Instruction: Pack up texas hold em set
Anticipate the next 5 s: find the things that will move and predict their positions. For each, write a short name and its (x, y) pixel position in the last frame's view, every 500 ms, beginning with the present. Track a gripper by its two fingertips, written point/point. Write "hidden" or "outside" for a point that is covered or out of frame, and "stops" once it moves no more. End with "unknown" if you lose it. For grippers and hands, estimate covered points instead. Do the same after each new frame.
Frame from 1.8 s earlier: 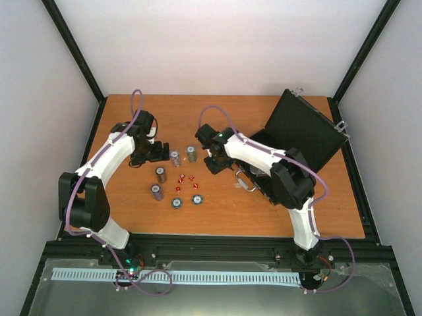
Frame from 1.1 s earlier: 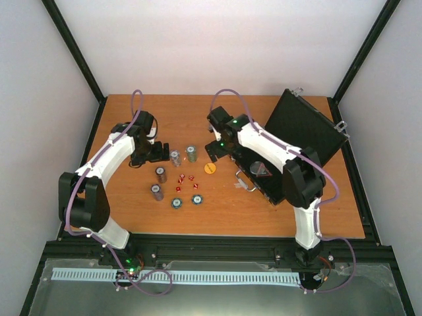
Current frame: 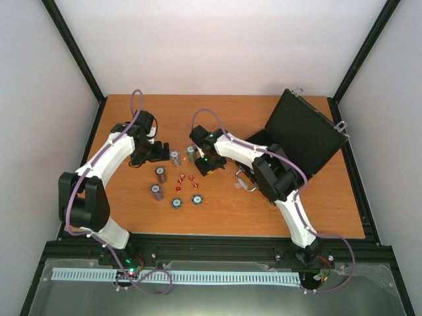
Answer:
yellow round button: (210, 169) (211, 169) (218, 166) (232, 158) (263, 157) (277, 157) stops
robot's right gripper: (203, 173)/(215, 166) (205, 172)/(214, 167) (209, 167)/(218, 162) (228, 158)/(238, 154) (259, 156)/(270, 154) (273, 155)/(284, 154) (277, 156)/(288, 155) (275, 158)/(287, 157) (273, 158)/(287, 157) (271, 152)/(287, 151) (248, 145)/(271, 140)

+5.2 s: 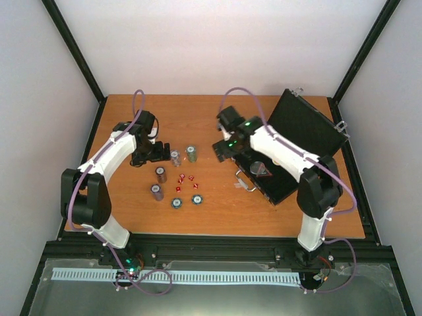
red die: (196, 186) (196, 186) hidden hidden hidden hidden hidden hidden hidden hidden (265, 161)
robot's right gripper: (219, 155)/(241, 146) (196, 182)/(212, 171) (190, 195)/(202, 185) (191, 191)/(199, 183) (194, 187)/(197, 184) (209, 160)/(213, 158) (257, 152)/(261, 151) (263, 156)/(267, 155) (264, 160)/(267, 159) (262, 160)/(270, 159) (231, 149)/(245, 145)

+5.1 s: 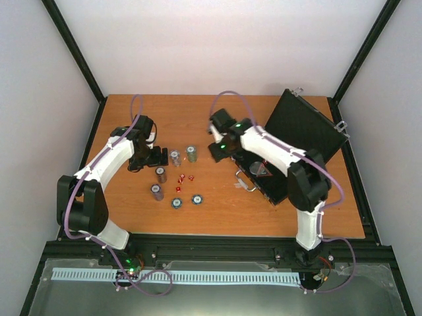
robot's right gripper: (213, 157)/(226, 151) (192, 179)/(203, 171) (188, 182)/(197, 175) (191, 179)/(194, 178) (202, 168)/(204, 166) (252, 162)/(255, 161) (270, 164)/(273, 164) (269, 167)/(272, 167) (268, 165)/(273, 164) (263, 160)/(273, 159) (220, 147)/(235, 142)

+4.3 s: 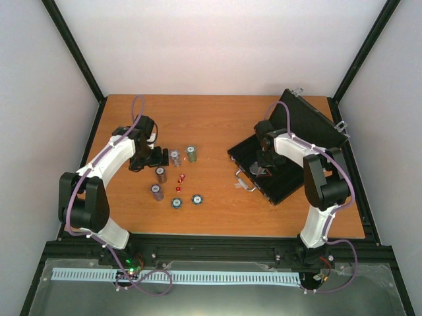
robot's right gripper: (266, 164)/(273, 164) (244, 145)/(260, 143) (189, 171)/(201, 164) (177, 175)/(188, 168) (176, 182)/(186, 176) (180, 179)/(183, 176) (184, 176)/(187, 174) (215, 164)/(219, 162) (265, 160)/(269, 160) (274, 166)/(278, 166) (272, 166)/(276, 166)

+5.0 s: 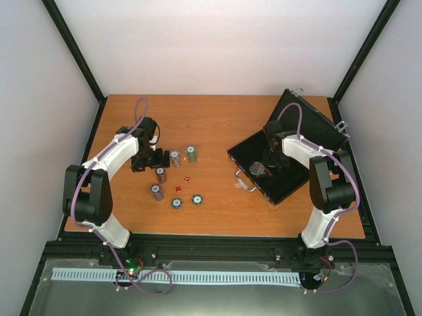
robot's right gripper: (273, 166)/(276, 166) (272, 167)/(278, 167) (269, 163)/(277, 164) (268, 161)/(275, 162) (264, 165)/(270, 166) (265, 154)/(272, 155) (270, 160)/(277, 161) (268, 162)/(274, 163) (264, 169)/(266, 169) (264, 158)/(266, 159) (261, 161)/(264, 161)

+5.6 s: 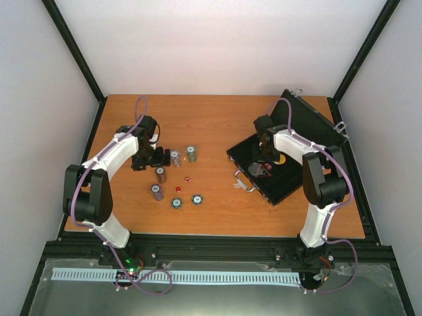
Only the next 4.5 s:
robot's right gripper: (261, 161)/(263, 161) (254, 153)/(260, 153) (197, 169)/(212, 162) (183, 184)/(195, 174) (187, 184)/(194, 178) (184, 182)/(191, 176) (188, 179)/(190, 177) (219, 158)/(222, 156) (273, 170)/(277, 170) (274, 169)/(277, 169)

